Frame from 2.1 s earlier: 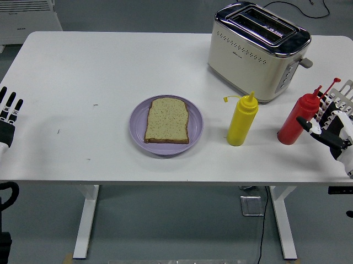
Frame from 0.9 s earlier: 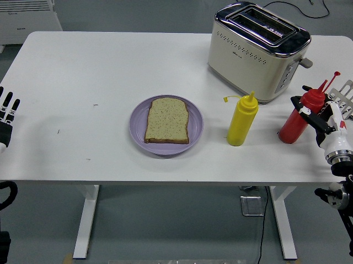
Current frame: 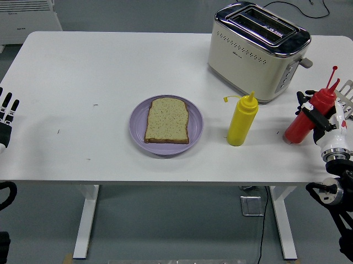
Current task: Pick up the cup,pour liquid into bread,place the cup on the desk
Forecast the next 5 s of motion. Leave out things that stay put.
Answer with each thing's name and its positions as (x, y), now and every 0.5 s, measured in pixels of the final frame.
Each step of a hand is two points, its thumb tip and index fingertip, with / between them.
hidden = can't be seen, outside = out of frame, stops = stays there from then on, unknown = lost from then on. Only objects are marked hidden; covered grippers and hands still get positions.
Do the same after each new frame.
red squeeze bottle: (311, 114) (316, 109) (318, 103) (308, 79) (283, 56) (262, 32) (249, 20) (235, 19) (243, 10) (230, 29) (258, 12)
right robot hand: (299, 94)/(307, 92) (304, 86)/(312, 87) (308, 76)/(316, 82) (290, 56)/(301, 59) (252, 48)/(268, 39) (222, 40)/(235, 20) (209, 36)/(217, 11) (199, 40)/(204, 11) (205, 30)/(211, 3) (199, 49)/(199, 25) (222, 24)/(233, 6)

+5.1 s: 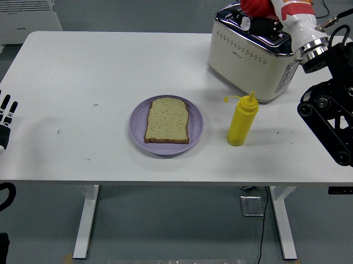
red squeeze bottle: (265, 7) (308, 28) (331, 59) (319, 91) (311, 104) (306, 110) stops
right robot hand: (228, 16)/(243, 0) (276, 14)/(287, 15) (313, 34)/(321, 40) (301, 68)/(308, 72) (295, 82)/(301, 84) (295, 87)/(300, 86) (297, 89)/(309, 80) (303, 97)/(328, 76) (312, 101)/(339, 78) outside outside

